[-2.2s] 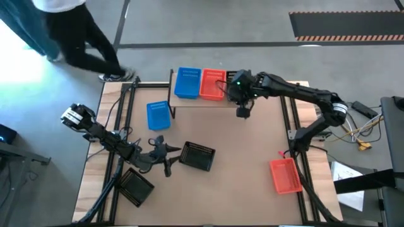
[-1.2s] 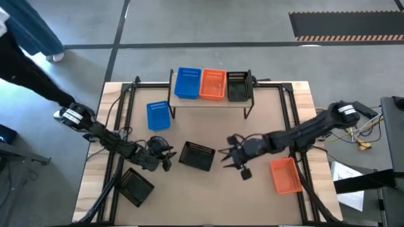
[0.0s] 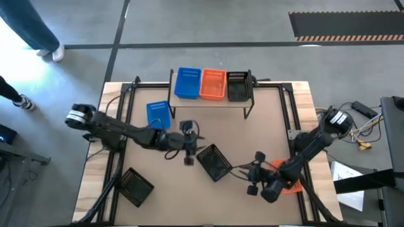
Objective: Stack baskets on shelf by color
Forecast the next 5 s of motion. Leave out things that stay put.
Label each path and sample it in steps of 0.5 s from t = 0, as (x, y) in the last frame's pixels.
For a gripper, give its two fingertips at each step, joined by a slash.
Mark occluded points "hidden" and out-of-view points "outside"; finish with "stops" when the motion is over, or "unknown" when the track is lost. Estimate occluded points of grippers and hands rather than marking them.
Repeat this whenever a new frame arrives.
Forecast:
black plastic basket: (134, 187) (134, 187) (134, 187) (134, 187) (134, 187) (164, 183) (217, 143) (242, 94) (239, 80) (236, 83) (236, 85)
robot's left gripper: (205, 138)/(205, 145) (188, 161)/(190, 168) (150, 202)/(151, 209) (141, 200)/(144, 206) (145, 196)/(148, 200) (163, 210)/(163, 210) (213, 161)/(213, 161) (237, 93)/(237, 93) (236, 90)/(236, 90) (233, 91)/(233, 91) (228, 86)/(229, 91)
robot's right gripper: (239, 171)/(240, 169) (235, 175)/(235, 173) (227, 189)/(227, 187) (221, 195)/(222, 193) (222, 195)/(223, 193) (224, 198)/(224, 196) (223, 204)/(224, 202) (212, 210)/(212, 207) (208, 213)/(209, 211) stops

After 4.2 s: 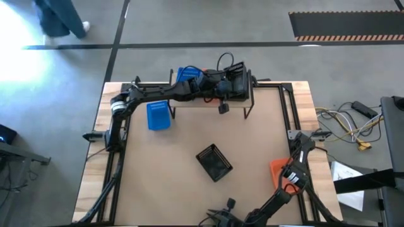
orange plastic basket: (285, 175) (285, 175) (285, 175) (285, 175) (285, 175) (285, 175) (285, 176) (248, 132) (216, 86) (212, 77) (213, 79)
robot's left gripper: (234, 91)/(234, 91) (233, 91)/(233, 92) (219, 90)/(219, 97) (189, 150)/(189, 157) (184, 180)/(183, 187) (188, 185)/(188, 192) (188, 186)/(188, 192) (190, 180)/(190, 187) (195, 161)/(197, 167) (196, 161)/(197, 167) (196, 165)/(196, 172)
robot's right gripper: (208, 212)/(208, 210) (207, 211)/(208, 209) (208, 210)/(209, 208) (221, 206)/(222, 203) (260, 199)/(261, 195) (286, 206)/(287, 197) (284, 195)/(283, 192) (236, 173)/(236, 173) (206, 95)/(206, 95) (208, 91)/(208, 91) (211, 94)/(212, 88)

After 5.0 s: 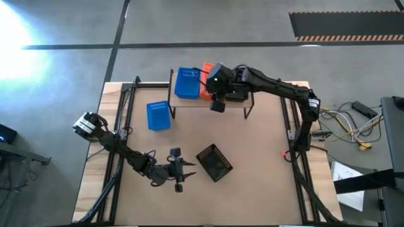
orange plastic basket: (213, 79) (213, 79) (217, 81) (217, 83) (217, 82) (217, 82) (218, 81) (219, 82) (218, 86) stops
robot's left gripper: (196, 165)/(196, 172) (195, 168)/(196, 174) (195, 168)/(196, 174) (195, 168)/(196, 174) (195, 168)/(196, 174) (195, 168)/(196, 174) (195, 168)/(196, 174) (195, 168)/(196, 174) (195, 168)/(196, 174) (190, 171)/(191, 178) (164, 145)/(167, 150)
robot's right gripper: (211, 94)/(212, 88) (210, 95)/(211, 92) (214, 94)/(214, 94) (214, 98)/(214, 97) (214, 97)/(214, 96) (213, 96)/(214, 93) (214, 94)/(214, 93) (218, 95)/(218, 95) (218, 99)/(219, 93) (220, 152)/(219, 148) (225, 187)/(224, 185)

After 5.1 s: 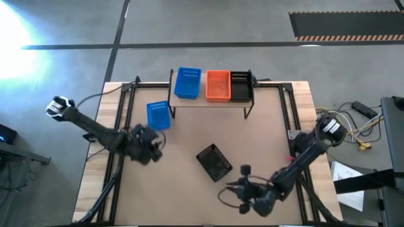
blue plastic basket: (158, 115) (159, 122) (160, 128) (163, 129) (174, 105) (185, 80) (188, 73) (185, 79) (187, 85) stops
robot's left gripper: (160, 138)/(163, 142) (159, 125)/(161, 130) (160, 125)/(161, 130) (162, 153)/(161, 153) (178, 119)/(178, 119) (185, 83)/(185, 83) (186, 88)/(186, 88) (183, 92)/(183, 92) (183, 92)/(183, 97) (183, 96)/(183, 103) (180, 94)/(180, 99)
robot's right gripper: (226, 187)/(226, 185) (223, 178)/(224, 176) (222, 178)/(223, 176) (222, 177)/(223, 175) (220, 173)/(221, 172) stops

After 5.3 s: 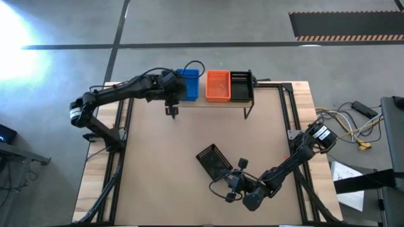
black plastic basket: (214, 163) (214, 163) (214, 163) (216, 157) (226, 130) (237, 103) (244, 81) (241, 84) (238, 87) (236, 88) (234, 88)
orange plastic basket: (218, 86) (218, 86) (218, 86) (218, 86) (218, 86) (218, 86) (218, 86) (215, 85) (212, 85) stops
orange plastic basket: (218, 87) (218, 87) (218, 87) (218, 87) (218, 87) (218, 87) (218, 87) (215, 87) (212, 87) stops
robot's left gripper: (178, 91)/(178, 96) (170, 111)/(171, 116) (180, 163)/(180, 168) (187, 170)/(186, 175) stops
robot's right gripper: (219, 173)/(220, 171) (222, 184)/(222, 182) (221, 189)/(219, 183) (222, 179)/(221, 177) (221, 173)/(221, 173) (235, 122)/(235, 122) (242, 95)/(242, 95) (236, 102)/(236, 102) (231, 100)/(231, 94) (239, 107)/(240, 100) (240, 103)/(240, 102)

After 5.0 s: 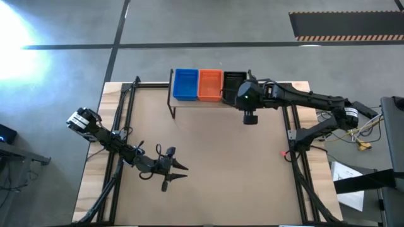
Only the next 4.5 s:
robot's left gripper: (188, 170)/(187, 175) (188, 170)/(187, 175) (178, 150)/(177, 156) (153, 124)/(153, 124) (154, 126)/(154, 126) (158, 128)/(158, 128) (158, 128)/(158, 128) (160, 130)/(160, 130) stops
robot's right gripper: (240, 103)/(240, 102) (240, 100)/(240, 98) (239, 116)/(239, 111) (246, 138)/(246, 138) (252, 144)/(252, 144) stops

